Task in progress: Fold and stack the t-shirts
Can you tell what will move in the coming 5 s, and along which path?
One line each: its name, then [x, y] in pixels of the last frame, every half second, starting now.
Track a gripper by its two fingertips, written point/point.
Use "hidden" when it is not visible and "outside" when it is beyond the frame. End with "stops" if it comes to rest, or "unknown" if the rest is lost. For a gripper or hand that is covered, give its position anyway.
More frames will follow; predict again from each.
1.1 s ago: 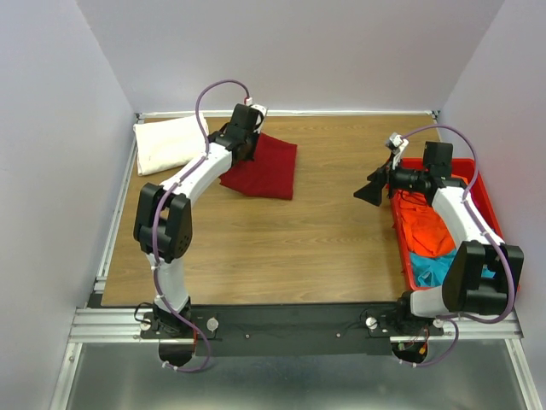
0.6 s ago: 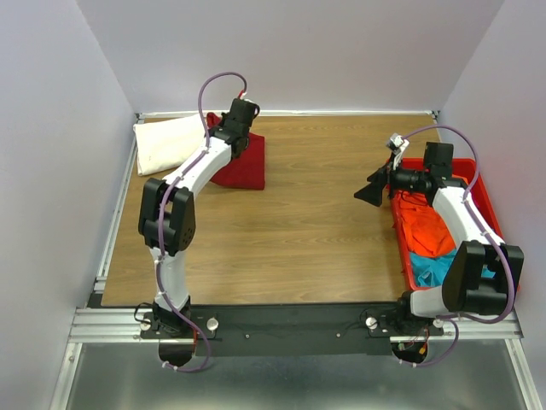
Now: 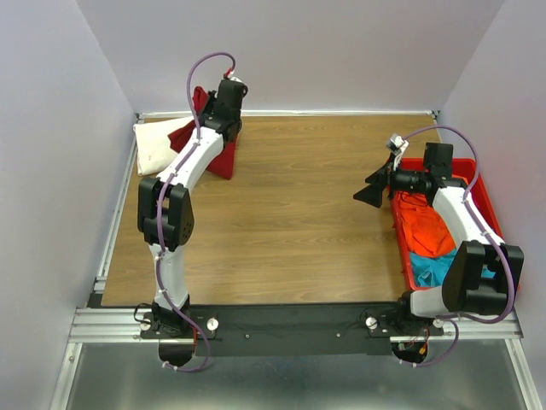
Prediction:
dark red folded t-shirt: [206, 137] [198, 121] [186, 116] [177, 124] [170, 131] [167, 132] [164, 135] stops
robot's left gripper: [196, 117]/[196, 117] [188, 100]/[188, 100] [172, 94]/[172, 94] [154, 112]/[154, 112] [145, 126]/[145, 126] [137, 130]/[137, 130] [121, 122]/[146, 119] [145, 97]/[168, 97] [190, 136]/[202, 137] [196, 141]/[208, 141] [176, 130]/[203, 136]
robot's right gripper: [354, 195]/[364, 181] [354, 195]/[364, 181] [354, 196]/[363, 182] [353, 197]/[363, 183] [353, 197]/[362, 184] [353, 199]/[362, 186] [353, 199]/[362, 186] [353, 200]/[362, 187] [353, 200]/[361, 187] [356, 199]/[366, 186] [391, 173]/[419, 163]

